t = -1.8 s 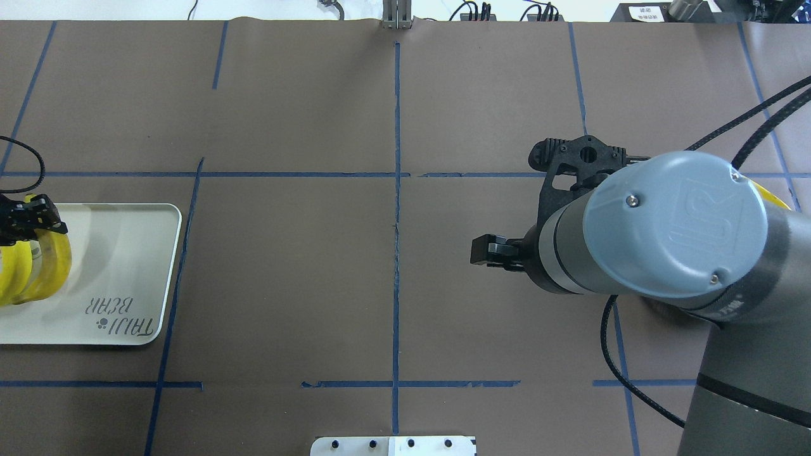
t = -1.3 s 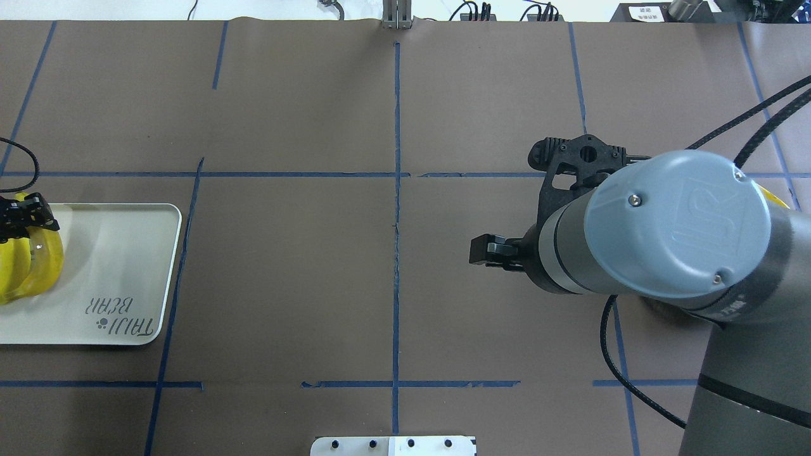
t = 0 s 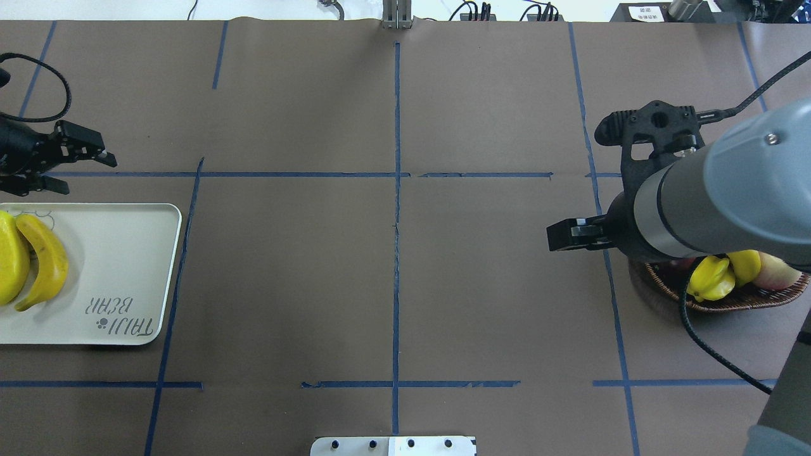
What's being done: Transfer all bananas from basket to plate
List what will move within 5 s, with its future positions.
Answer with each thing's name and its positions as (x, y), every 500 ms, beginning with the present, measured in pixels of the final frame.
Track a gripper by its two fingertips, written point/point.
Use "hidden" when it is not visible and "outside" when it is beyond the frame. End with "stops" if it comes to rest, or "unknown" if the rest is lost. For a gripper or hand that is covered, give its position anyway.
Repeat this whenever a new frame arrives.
slender yellow banana: hidden (772, 210) (772, 210) (772, 210) (772, 210) (772, 210) (772, 210) (772, 210) (772, 208) (773, 189) (775, 169)
robot's left gripper: (71, 188)/(115, 164) (182, 184)/(231, 160) (264, 205)/(313, 182) (273, 209)/(322, 185) stops
robot's right gripper: (567, 243)/(637, 236) (647, 211)/(715, 192) (735, 190)/(797, 165) (771, 214)/outside (792, 231)/outside (791, 234)/outside (782, 232)/outside (771, 237)/outside (774, 237)/(803, 221) (779, 238)/(796, 228) (800, 225)/outside

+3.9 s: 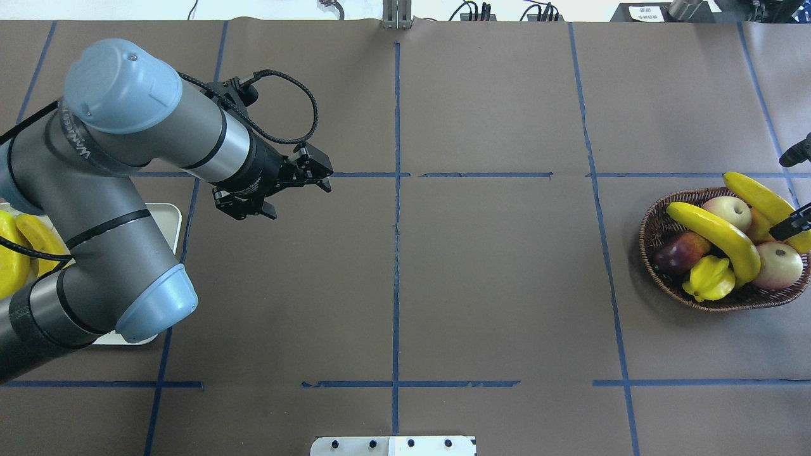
slender yellow banana: (772, 210) (773, 191) (775, 171) (704, 160) (553, 178) (448, 223) (398, 240) (385, 237) stops
robot's left gripper: (276, 212)/(326, 188) (275, 213)/(325, 189) (276, 213)/(325, 189) (279, 212)/(328, 188) (303, 203)/(348, 171) (328, 189)/(365, 145) (337, 189)/(371, 143) (345, 201)/(380, 157) (359, 217)/(394, 174) (374, 216)/(395, 188) (377, 212)/(393, 191)
robot's right gripper: (773, 238)/(805, 220) (777, 237)/(794, 227) (800, 229)/outside (720, 176)/(739, 166) (530, 208)/(552, 202) (432, 259)/(456, 255) (385, 274)/(410, 269) (373, 270)/(398, 265) (373, 269)/(398, 264) (373, 269)/(398, 264) (365, 270)/(406, 263)

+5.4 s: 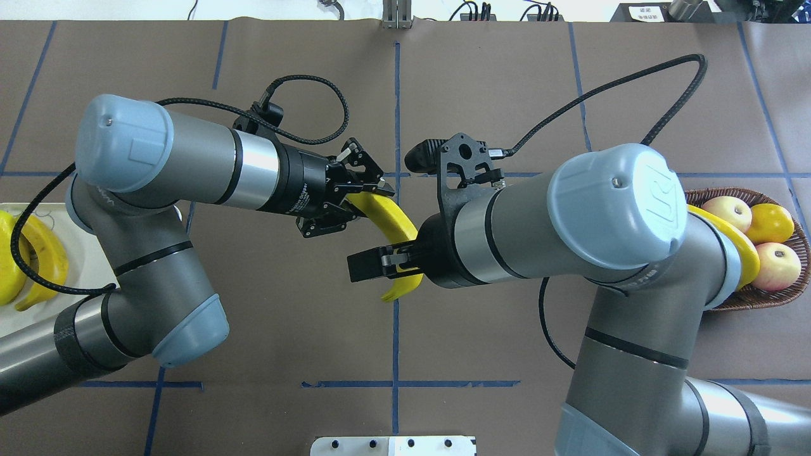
slender yellow banana: (395, 236) (350, 212) (267, 194) (203, 208) (147, 231) (91, 255) (79, 267) (117, 253) stops
robot's left gripper: (375, 211)/(390, 191) (335, 192)/(348, 177) (247, 173)/(262, 158) (171, 201)/(188, 188) (82, 229)/(101, 220) (63, 238)/(83, 230) (58, 246)/(79, 238) (36, 247)/(89, 228) (44, 225)/(97, 206) (87, 187)/(138, 166) (125, 186)/(175, 165)
robot's right gripper: (357, 270)/(418, 261) (385, 258)/(446, 250) (411, 237)/(470, 232) (434, 227)/(491, 225) (440, 226)/(496, 224) (441, 223)/(497, 222) (442, 223)/(498, 222) (446, 220)/(502, 220) (498, 200)/(552, 202) (631, 194)/(685, 189) (705, 213)/(755, 207)

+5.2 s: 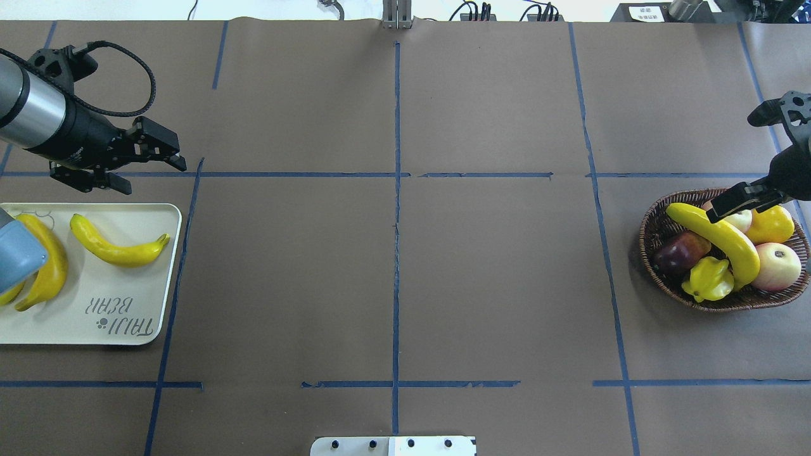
thick yellow banana: (721, 237) (721, 237) (721, 237) (721, 237) (721, 237) (722, 233) (724, 226) (712, 199) (637, 173) (520, 178) (441, 205)
robot's left gripper: (132, 187)/(183, 166) (146, 187)/(196, 164) (149, 187)/(199, 163) (150, 186)/(200, 162) (151, 185)/(201, 161) (151, 185)/(201, 162) (155, 183)/(205, 159) (157, 182)/(207, 158) (194, 184)/(243, 158) (247, 182)/(290, 146) (297, 180)/(336, 140)
robot's right gripper: (710, 220)/(754, 211) (723, 239)/(756, 225) (727, 248)/(754, 234) (722, 251)/(749, 238) (722, 254)/(747, 241) (720, 254)/(736, 246) (727, 243)/(742, 235) (729, 223)/(743, 215) (634, 183)/(651, 181) (500, 187)/(522, 188) (427, 224)/(453, 225)

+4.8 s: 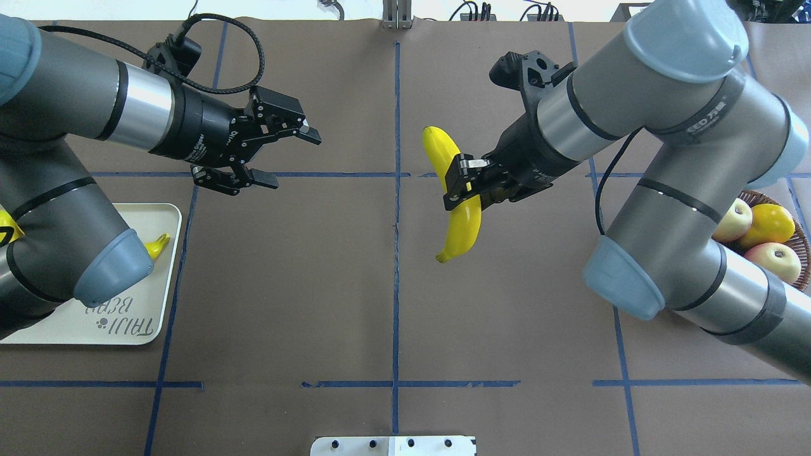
thick yellow banana: (457, 191) (417, 224) (400, 236) (389, 243) (388, 244) (380, 241) (333, 225) (205, 232) (109, 246) (63, 271) (72, 268)
robot's left gripper: (278, 181)/(317, 141) (316, 186)/(357, 146) (342, 209)/(384, 172) (362, 228)/(403, 193) (378, 222)/(396, 206) (377, 221)/(395, 204) (327, 202)/(344, 186) (195, 200)/(212, 186) (86, 229)/(105, 215) (52, 250)/(71, 237) (31, 254)/(73, 226)
robot's right gripper: (447, 207)/(472, 208) (407, 242)/(433, 241) (385, 256)/(412, 253) (379, 260)/(406, 257) (379, 262)/(406, 258) (374, 263)/(425, 256) (410, 252)/(465, 247) (453, 227)/(506, 227) (481, 217)/(533, 219) (485, 214)/(537, 216) (492, 206)/(544, 210)

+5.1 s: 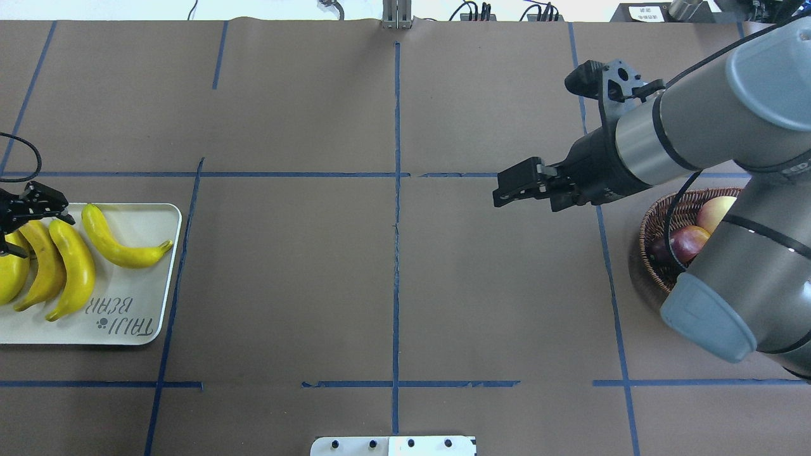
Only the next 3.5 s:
robot's left gripper: (27, 252)/(71, 223) outside/(21, 194) outside outside outside outside stops
robot's right gripper: (498, 201)/(550, 205) (587, 176)/(639, 178) (734, 173)/(782, 165) outside outside outside outside outside

